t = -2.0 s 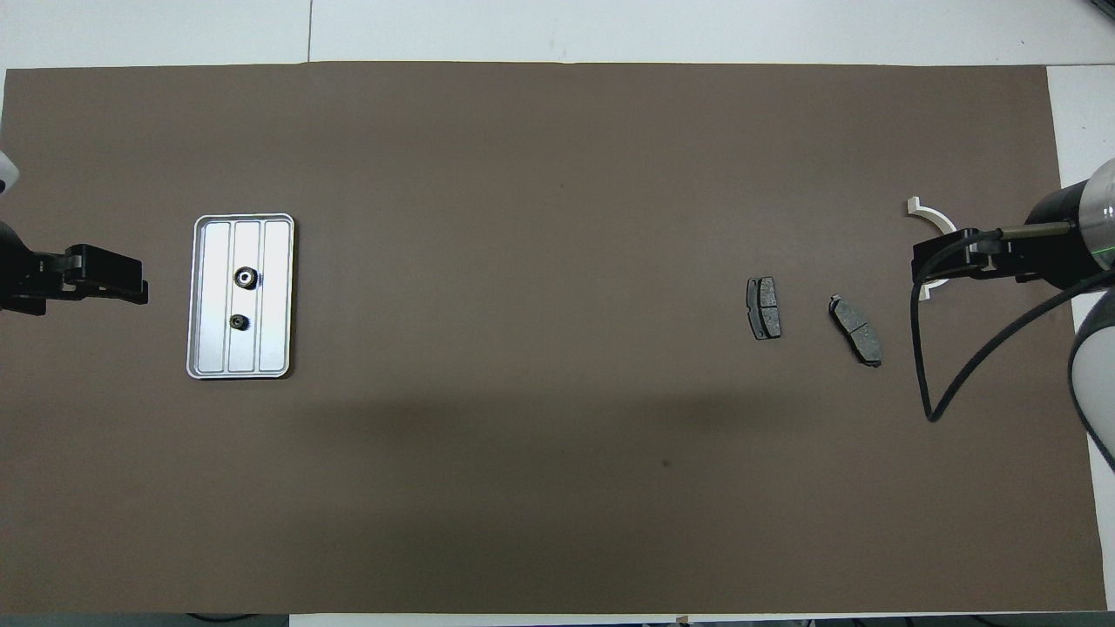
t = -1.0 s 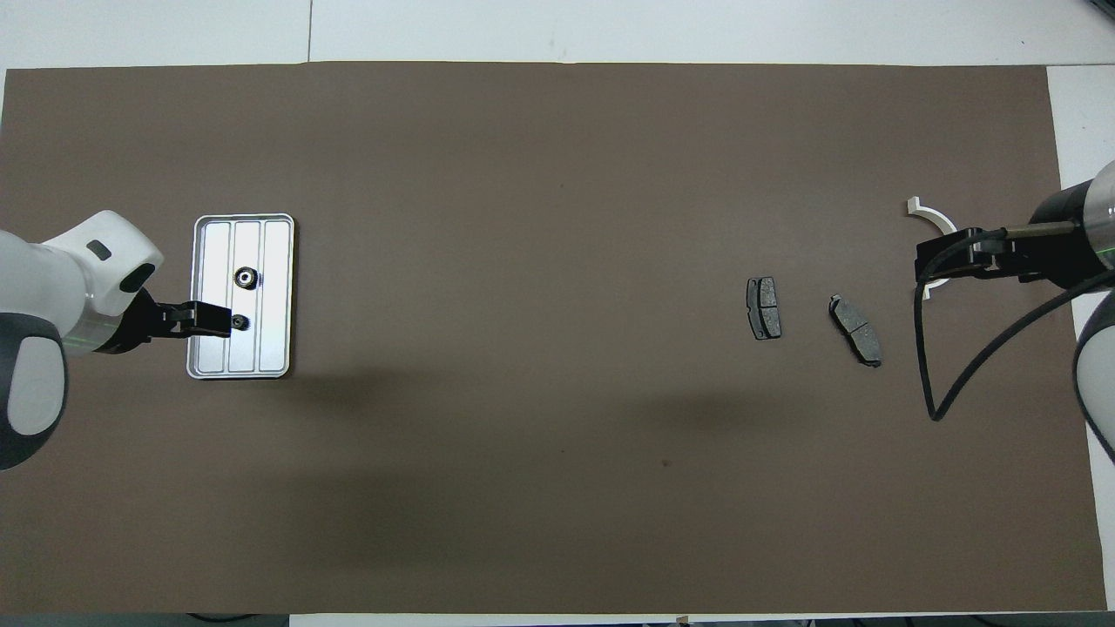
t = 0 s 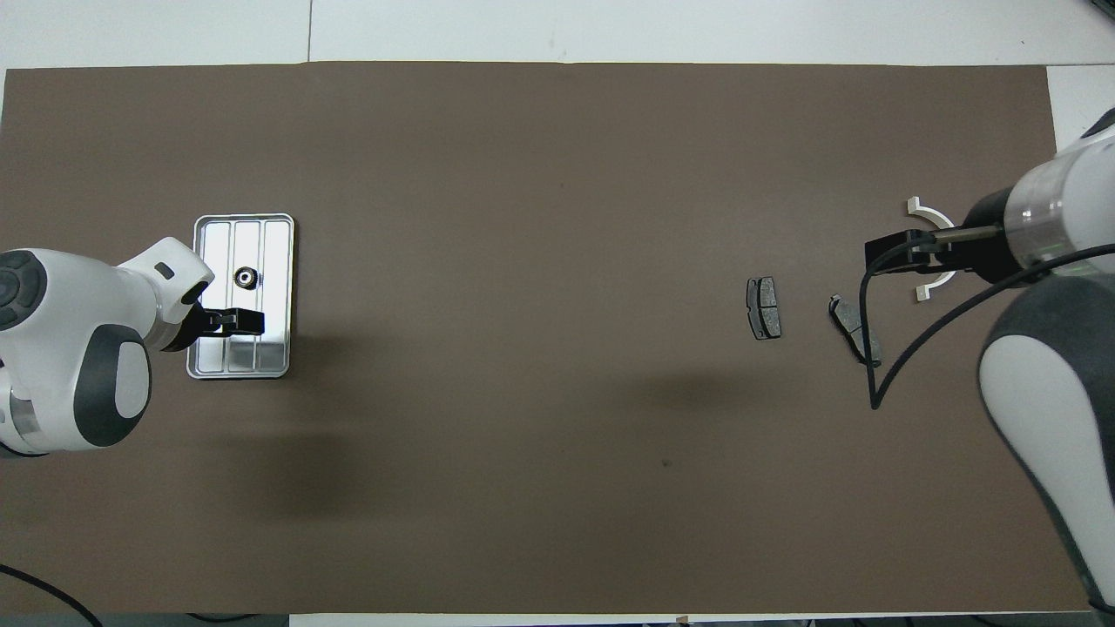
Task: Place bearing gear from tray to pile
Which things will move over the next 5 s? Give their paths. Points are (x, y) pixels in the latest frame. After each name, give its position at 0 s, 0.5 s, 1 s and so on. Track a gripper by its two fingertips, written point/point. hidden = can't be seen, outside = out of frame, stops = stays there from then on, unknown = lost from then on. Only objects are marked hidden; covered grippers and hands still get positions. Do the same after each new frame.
robot's left gripper: (256, 323)/(193, 327) (261, 319)/(205, 323) (252, 320)/(224, 322) (242, 300)/(227, 303) (449, 297)/(433, 305) (501, 335)/(488, 343) (500, 336)/(487, 344) (461, 285)/(404, 313) (164, 268)/(84, 280) (207, 251)/(140, 257) (237, 261)/(175, 266)
robot's right gripper: (914, 261)/(829, 265) (808, 260)/(736, 254) (792, 256)/(722, 249) (793, 256)/(723, 249) (795, 255)/(725, 248) (795, 255)/(725, 248) (794, 255)/(724, 248) (790, 257)/(720, 248) (645, 314)/(580, 288) (551, 358)/(493, 326) (536, 356)/(484, 326)

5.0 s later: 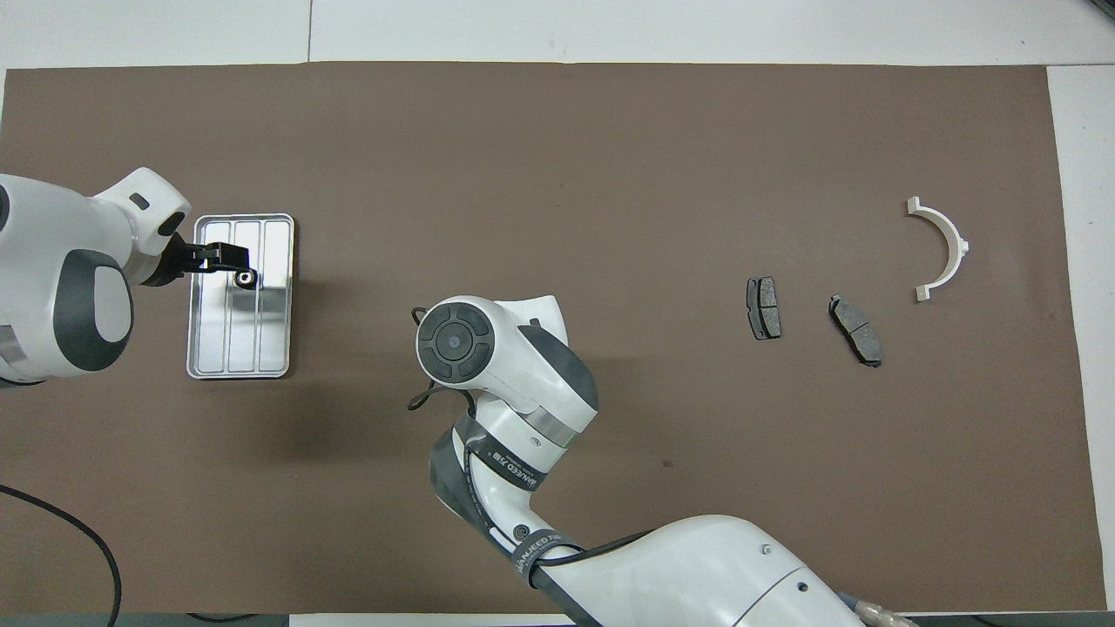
black bearing gear with silver centre: (246, 277) (246, 277) (246, 277) (246, 277) (272, 272) (385, 251) hidden hidden hidden hidden hidden
robot's left gripper: (238, 262)/(176, 267) (256, 276)/(197, 280) (268, 276)/(214, 279) (255, 277)/(234, 278) (199, 234)/(174, 238) (447, 259)/(423, 272) (506, 307)/(485, 319) (514, 308)/(494, 320) (519, 307)/(500, 319) (524, 304)/(503, 317) (532, 281)/(480, 313)
robot's right gripper: (535, 356)/(484, 326) (526, 360)/(478, 334) (510, 349)/(494, 340) (521, 340)/(508, 333) (691, 236)/(673, 234) (874, 183)/(856, 186) (851, 192)/(836, 195) (842, 191)/(827, 194) (865, 180)/(808, 193) (861, 191)/(790, 205) (840, 206)/(765, 214)

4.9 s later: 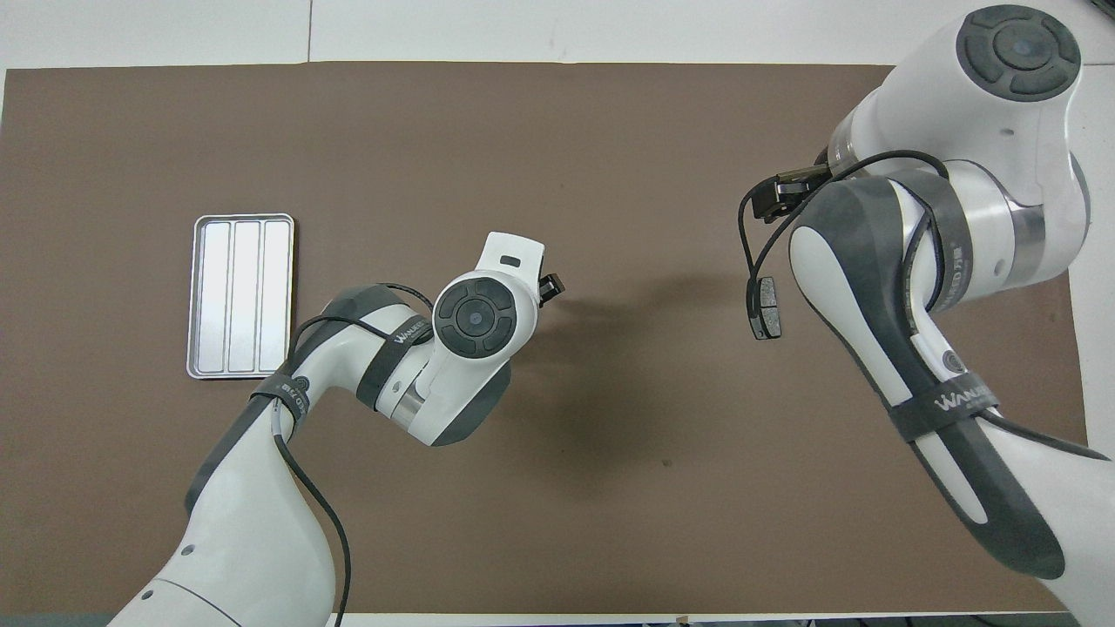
robot's left gripper: (537, 292)/(488, 323) (423, 214)/(359, 246) (217, 212)/(139, 225) (119, 251)/(27, 264) (81, 286)/outside (63, 299)/outside (59, 300)/outside (65, 306)/outside (84, 310)/outside (97, 311)/outside (105, 312)/(5, 319)
robot's right gripper: (844, 204)/(769, 213) (768, 233)/(693, 227) (611, 311)/(544, 286) (547, 344)/(493, 314) (547, 333)/(496, 303) (548, 334)/(497, 305) (534, 325)/(506, 309) (560, 308)/(539, 297) (737, 215)/(709, 213) (827, 184)/(802, 187) (798, 187)/(776, 189)

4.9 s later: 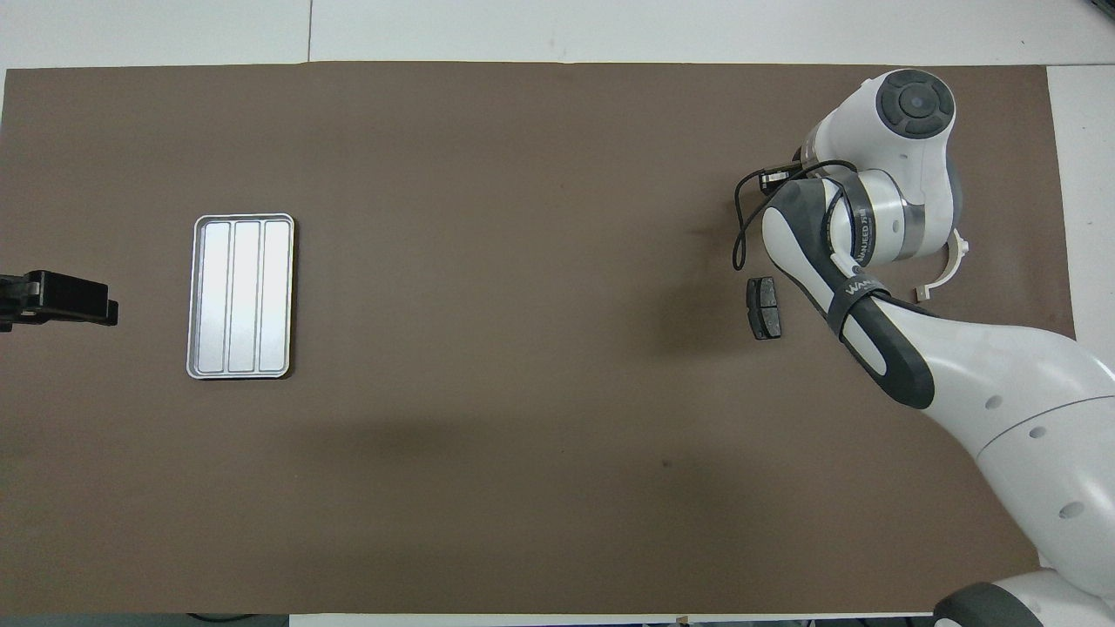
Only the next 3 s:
robot's left gripper: (103, 312)/(3, 319) (126, 313)/(26, 316) stops
robot's right gripper: (798, 186)/(776, 189) (812, 183)/(764, 189) (861, 157)/(795, 163) (971, 195)/(883, 198) (1095, 311)/(981, 313) (1073, 316)/(963, 319) unknown

